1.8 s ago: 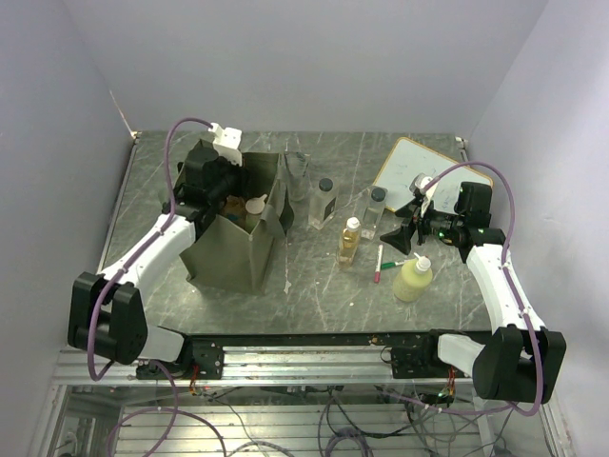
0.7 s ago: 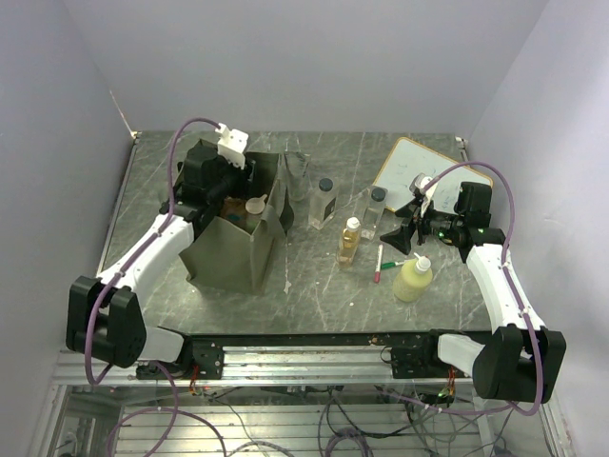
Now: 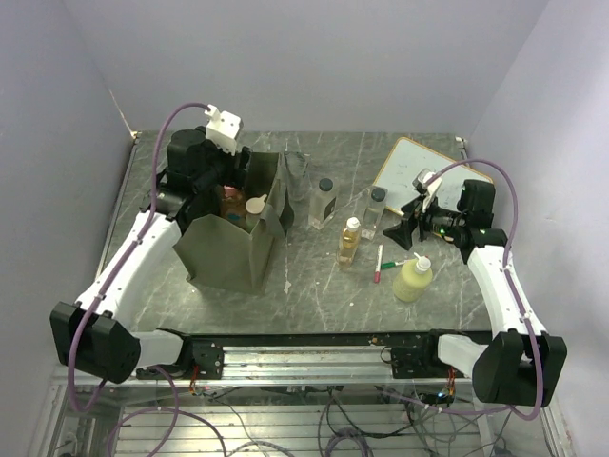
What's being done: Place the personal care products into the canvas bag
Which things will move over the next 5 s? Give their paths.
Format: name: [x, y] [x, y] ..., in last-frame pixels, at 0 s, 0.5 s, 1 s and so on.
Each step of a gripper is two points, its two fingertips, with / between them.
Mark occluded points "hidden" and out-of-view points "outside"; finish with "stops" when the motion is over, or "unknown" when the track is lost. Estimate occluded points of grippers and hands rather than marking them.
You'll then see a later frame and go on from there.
clear square bottle with yellow label: [373, 213] [373, 213] [373, 213] [373, 213] [374, 213] [376, 210] [380, 194] [357, 183] [317, 240] [310, 264] [310, 269]
robot's left gripper: [222, 152]/[250, 166] [201, 149]/[235, 166] [194, 151]/[229, 170] [195, 151]/[230, 171] [196, 151]/[231, 171] [197, 152]/[231, 172] [192, 147]/[227, 169] [189, 140]/[226, 162] [189, 139]/[225, 160] [177, 141]/[213, 160] [181, 149]/[216, 168]
robot's right gripper: [384, 231]/[401, 209] [383, 214]/[403, 190] [369, 217]/[385, 191] [368, 211]/[387, 187] [362, 204]/[386, 191] [373, 206]/[386, 200] [383, 178]/[397, 170] [356, 176]/[366, 161] [306, 234]/[311, 220] [303, 262]/[311, 248] [308, 263]/[316, 249]

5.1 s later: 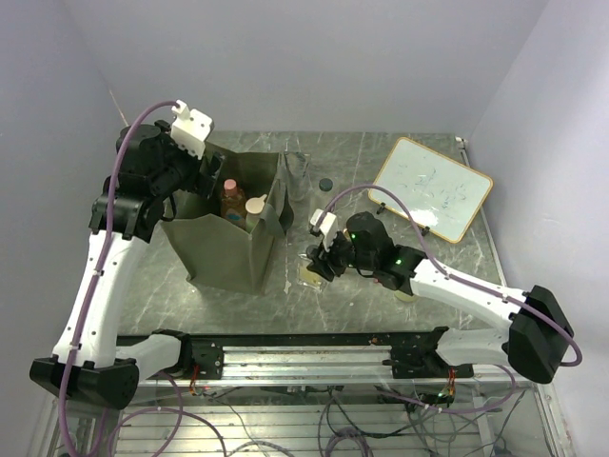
robot's left gripper: [182, 150]/[216, 170] [185, 150]/[219, 171] [245, 157]/[267, 194] [300, 226]/[297, 264] [316, 240]/[307, 273] [319, 245]/[313, 271] [313, 251]/[318, 275] [306, 253]/[313, 283] [302, 262]/[307, 291] [298, 271]/[302, 298] [292, 279]/[294, 306]
robot's right gripper: [308, 265]/[316, 251] [306, 272]/[317, 243] [357, 211]/[375, 180] [400, 206]/[427, 188] [397, 213]/[423, 193] [396, 213]/[422, 194] stops

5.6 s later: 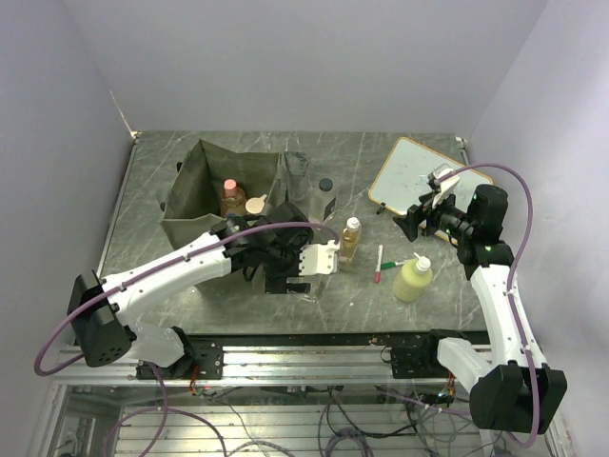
clear square bottle with yellow label: [306, 281] [308, 281] [309, 282] [307, 283] [305, 274] [306, 248] [277, 193] [247, 185] [234, 207] hidden hidden
robot's left gripper: [292, 253]/[289, 287] [311, 250]/[302, 283] [319, 250]/[308, 281] [320, 258]/[310, 285] [314, 263]/[304, 289] [315, 220]/[306, 254] [272, 162]/[278, 205] [229, 146]/[247, 181] [231, 174]/[242, 206] [230, 190]/[237, 220] [234, 187]/[236, 215]

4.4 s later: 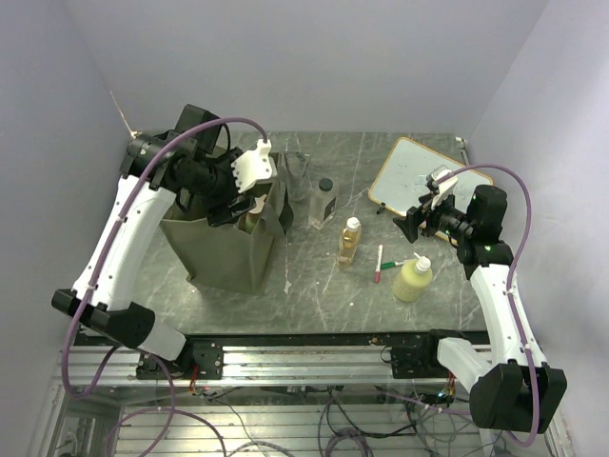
robot's left gripper: [230, 189]/[237, 220] [233, 188]/[236, 216] [241, 191]/[240, 218] [249, 200]/[247, 225] [257, 203]/[253, 227] [263, 211]/[257, 235] [266, 222]/[257, 244] [268, 227]/[258, 248] [267, 227]/[257, 249] [265, 224]/[256, 246] [260, 216]/[253, 240]

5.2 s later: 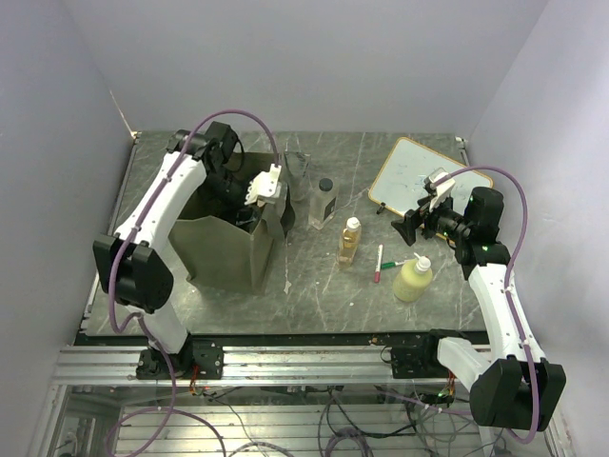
clear square bottle with yellow label: [245, 227] hidden hidden hidden hidden hidden hidden hidden hidden [235, 254] [236, 253]
robot's left gripper: [258, 210]/[251, 237] [251, 188]/[248, 220] [236, 169]/[242, 205] [218, 167]/[237, 196] [205, 169]/[228, 192] [207, 177]/[228, 196] [202, 179]/[220, 190] [210, 202]/[224, 210] [215, 229]/[222, 236] [215, 241]/[222, 249] [214, 234]/[221, 244]
robot's right gripper: [393, 222]/[417, 201] [392, 222]/[417, 201] [392, 222]/[417, 201] [390, 222]/[414, 201] [372, 185]/[393, 155] [317, 196]/[325, 164] [250, 233]/[250, 200] [234, 246]/[235, 227] [235, 254]/[235, 252] [241, 271]/[241, 270] [250, 263]/[250, 261]

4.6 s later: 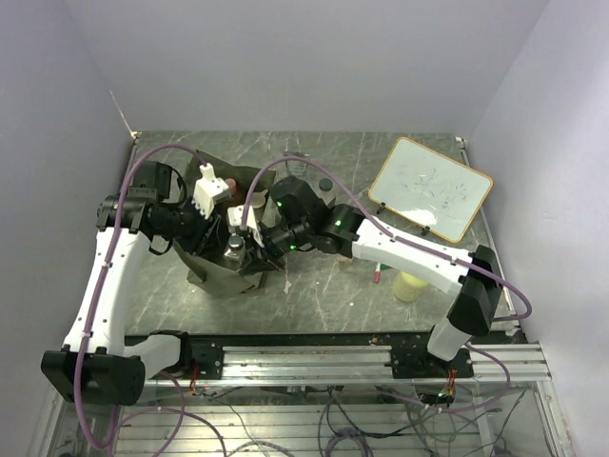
robot's left gripper: [215, 240]/[222, 248] [214, 233]/[222, 244] [212, 226]/[223, 245] [216, 219]/[226, 245] [225, 210]/[227, 239] [238, 222]/[235, 251] [241, 233]/[236, 254] [242, 238]/[238, 251] [243, 237]/[239, 249] [247, 225]/[244, 237] [253, 223]/[251, 235]
robot's right gripper: [242, 272]/[241, 270] [251, 263]/[251, 261] [251, 268]/[251, 267] [250, 265]/[250, 263] [249, 267]/[249, 265] [249, 275]/[249, 274] [246, 269]/[246, 268] [251, 266]/[251, 264] [257, 259]/[256, 256] [261, 251]/[260, 248] [261, 249]/[261, 241]

